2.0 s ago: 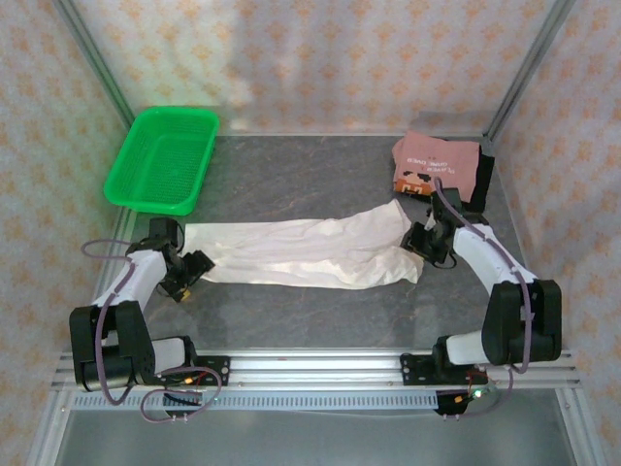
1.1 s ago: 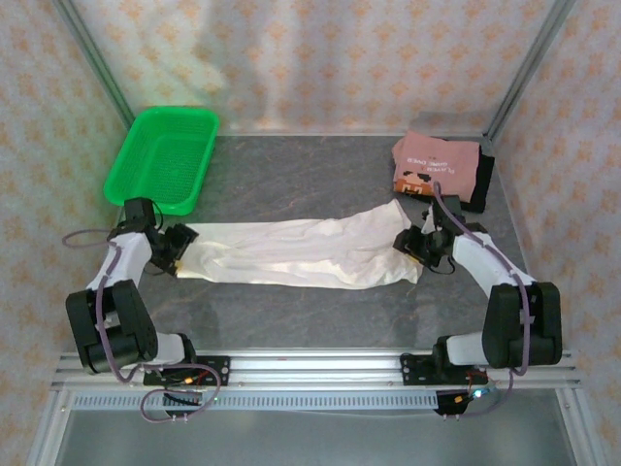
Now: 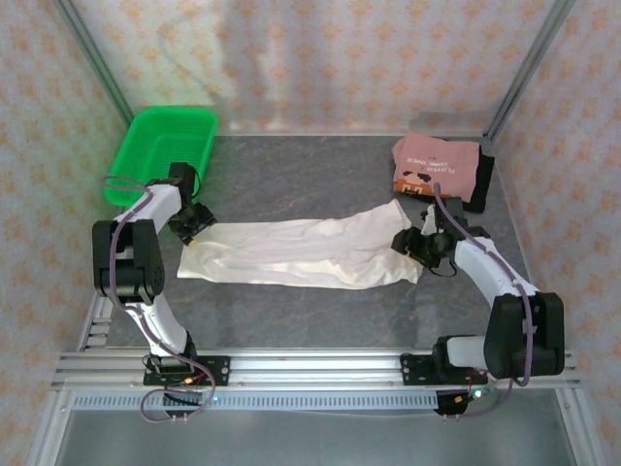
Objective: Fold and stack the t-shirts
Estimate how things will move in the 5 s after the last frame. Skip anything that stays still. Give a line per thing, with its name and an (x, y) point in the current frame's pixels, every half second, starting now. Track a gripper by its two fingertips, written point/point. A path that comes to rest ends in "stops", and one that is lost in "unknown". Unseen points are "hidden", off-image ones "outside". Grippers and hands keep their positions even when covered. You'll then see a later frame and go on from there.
white t-shirt with black print: (310, 251) (310, 251) (310, 251) (310, 251) (310, 251) (310, 251) (310, 251) (310, 251) (310, 255) (314, 264) (316, 265)
robot's left gripper: (195, 239)/(209, 228) (200, 225)/(215, 213) (207, 245)/(220, 235) (207, 249)/(218, 242) (211, 245)/(213, 243) (206, 239)/(206, 239) (203, 255)/(204, 255) (200, 264)/(201, 264) (198, 285)/(198, 285) (198, 298)/(198, 298) (197, 299)/(197, 299)
robot's right gripper: (395, 247)/(409, 254) (395, 248)/(409, 255) (394, 248)/(409, 255) (394, 248)/(409, 255) (394, 249)/(408, 256) (397, 243)/(411, 251) (399, 246)/(410, 251) (408, 248)/(408, 248) (421, 280)/(421, 280) (429, 299)/(438, 307) (405, 260)/(413, 265)

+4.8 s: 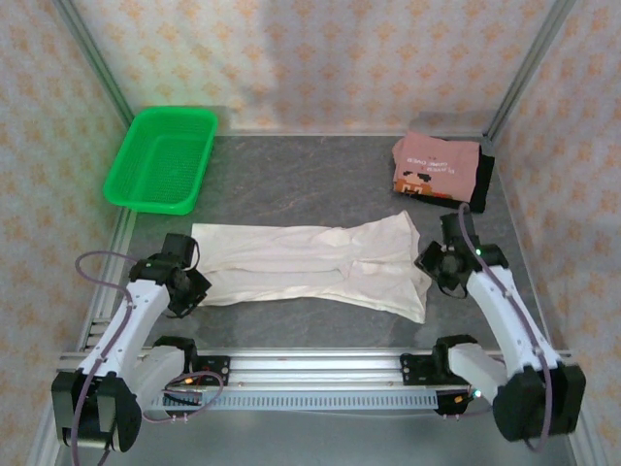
robot's left gripper: (198, 299)/(198, 299) (197, 301)/(197, 300) (197, 301)/(197, 301) (197, 301)/(197, 301) (196, 298)/(196, 298) (194, 293)/(194, 293) (191, 277)/(191, 277) (192, 265)/(192, 265) (196, 255)/(198, 255) (206, 251)/(231, 239) (212, 280)/(226, 272)
robot's right gripper: (422, 265)/(432, 272) (406, 257)/(413, 261) (415, 269)/(423, 273) (418, 269)/(418, 269) (425, 249)/(425, 249) (427, 229)/(427, 229) (426, 228)/(426, 228) (423, 230)/(423, 230) (419, 227)/(419, 227) (414, 221)/(428, 228) (408, 282)/(418, 289)

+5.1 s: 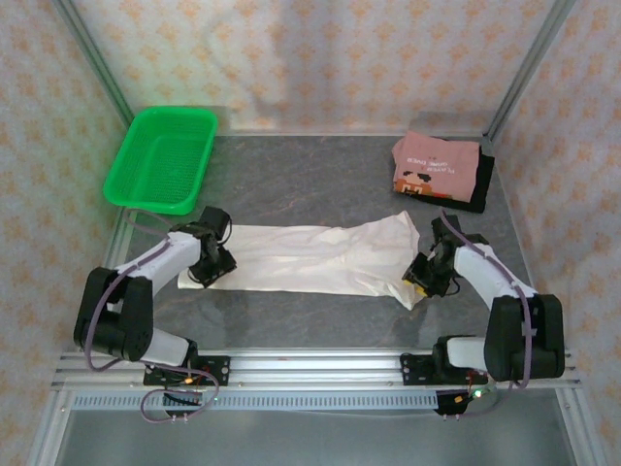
white t-shirt with black print: (312, 259) (309, 256) (308, 256) (308, 256) (308, 256) (302, 249) (282, 236) (282, 236) (282, 236) (265, 228) (257, 226)
robot's left gripper: (213, 279)/(226, 271) (207, 274)/(218, 266) (203, 273)/(221, 262) (191, 267)/(213, 251) (198, 269)/(217, 258) (194, 293)/(213, 278) (200, 291)/(223, 273) (300, 176)/(328, 177) (318, 207)/(340, 212) (297, 188)/(319, 187) (267, 177)/(294, 172)
robot's right gripper: (408, 283)/(416, 289) (425, 270)/(425, 270) (425, 271)/(435, 276) (397, 260)/(409, 270) (404, 275)/(417, 284) (399, 233)/(411, 240) (360, 173)/(373, 180) (393, 146)/(421, 158) (400, 194)/(430, 210) (394, 200)/(422, 217) (351, 228)/(379, 243)

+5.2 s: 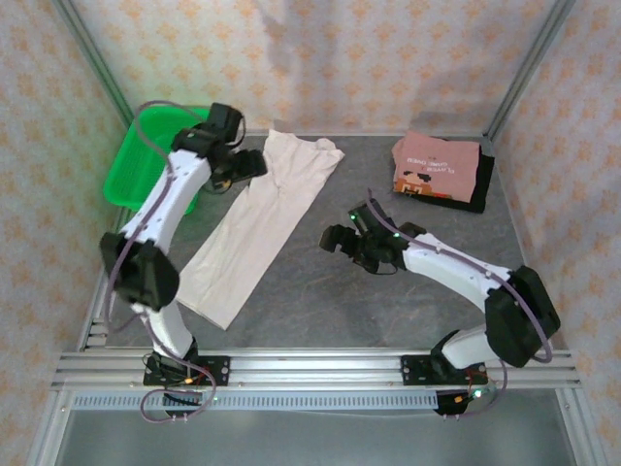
white t-shirt with black print: (256, 226) (260, 227) (276, 230) (295, 233) (295, 234) (295, 234) (295, 234) (295, 234) (295, 232) (295, 220) (294, 209)
robot's left gripper: (233, 181)/(261, 172) (215, 280)/(239, 270) (255, 289)/(278, 279) (292, 296)/(317, 282) (237, 314)/(262, 302) (233, 323)/(255, 311) (234, 324)/(253, 313) (235, 323)/(253, 314) (242, 320)/(249, 317) (273, 301)/(273, 301) (258, 257)/(258, 257)
robot's right gripper: (327, 243)/(355, 257) (333, 224)/(362, 236) (351, 237)/(380, 248) (366, 256)/(396, 269) (331, 297)/(351, 309) (313, 320)/(330, 326) (312, 329)/(328, 333) (315, 329)/(324, 331) (315, 326)/(315, 326) (317, 323)/(317, 323) (318, 266)/(318, 266)

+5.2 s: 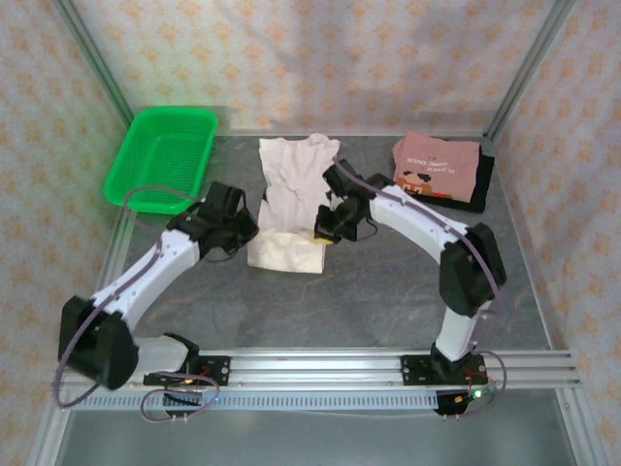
white t-shirt with black print: (294, 204) (296, 198) (295, 196) (295, 196) (295, 196) (295, 196) (296, 195) (296, 195) (299, 211) (302, 226) (304, 239)
robot's left gripper: (253, 231)/(253, 231) (268, 190)/(268, 190) (263, 195)/(263, 195) (260, 189)/(272, 181) (238, 186)/(254, 172) (243, 255)/(258, 244) (247, 253)/(259, 243) (268, 239)/(269, 239) (264, 258)/(264, 258) (266, 289)/(266, 289) (266, 259)/(266, 259)
robot's right gripper: (319, 240)/(319, 240) (329, 206)/(329, 206) (325, 206)/(325, 206) (318, 190)/(330, 195) (329, 191)/(341, 201) (306, 252)/(317, 263) (309, 252)/(319, 260) (319, 251)/(319, 251) (330, 259)/(330, 259) (340, 289)/(340, 289) (332, 259)/(332, 259)

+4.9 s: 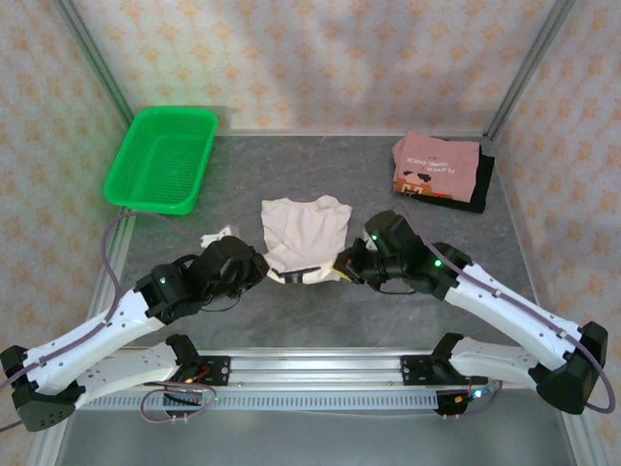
white t-shirt with black print: (305, 239) (303, 239) (302, 239) (303, 235) (303, 230) (304, 227) (304, 227) (303, 223) (315, 207) (345, 184) (369, 166)
robot's left gripper: (265, 264)/(265, 264) (255, 239)/(255, 239) (266, 216)/(266, 215) (271, 198)/(271, 197) (277, 196)/(277, 196) (248, 179)/(268, 165) (220, 214)/(249, 199) (192, 216)/(226, 202) (165, 219)/(202, 204) (181, 220)/(215, 206) (180, 228)/(215, 215)
robot's right gripper: (335, 267)/(335, 267) (337, 240)/(337, 240) (344, 225)/(344, 225) (344, 211)/(344, 211) (343, 207)/(344, 208) (345, 197)/(366, 212) (327, 225)/(349, 238) (324, 228)/(337, 233) (336, 178)/(336, 178) (365, 151)/(366, 150) (391, 138)/(392, 137)

